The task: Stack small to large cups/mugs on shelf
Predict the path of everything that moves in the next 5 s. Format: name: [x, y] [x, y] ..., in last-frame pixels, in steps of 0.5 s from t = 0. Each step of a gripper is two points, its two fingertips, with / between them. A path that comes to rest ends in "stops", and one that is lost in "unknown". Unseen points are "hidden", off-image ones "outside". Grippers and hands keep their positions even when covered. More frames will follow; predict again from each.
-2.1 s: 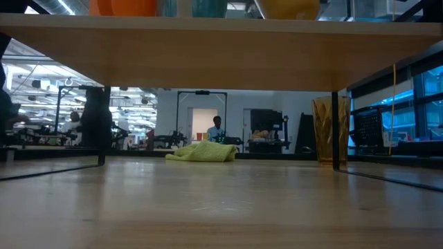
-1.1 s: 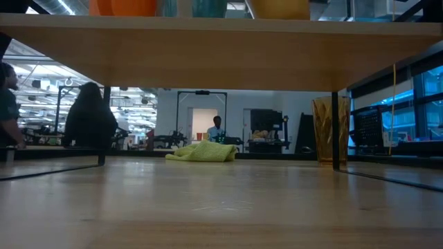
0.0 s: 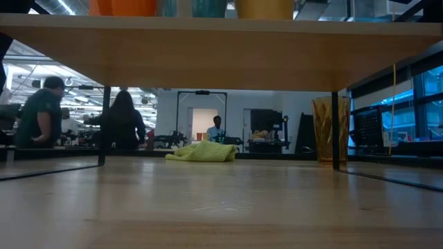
amber faceted tumbler: [331, 130] [331, 130] [331, 130] [331, 130] [331, 130] [331, 130] [331, 130] [331, 130] [331, 130] [332, 130] [330, 104]
right gripper: outside outside outside outside [352, 33]/[384, 35] [346, 41]/[363, 41] [327, 62]/[342, 62] [318, 88]/[328, 89] [316, 104]/[323, 105] [319, 113]/[324, 114] [324, 113]/[327, 114]

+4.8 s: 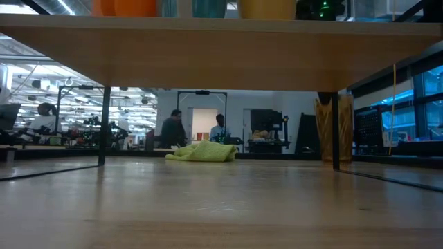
amber faceted tumbler: [334, 129] [325, 65] [319, 8] [332, 7] [348, 6] [337, 6] [326, 6] [322, 6] [323, 6] [326, 6] [329, 6]

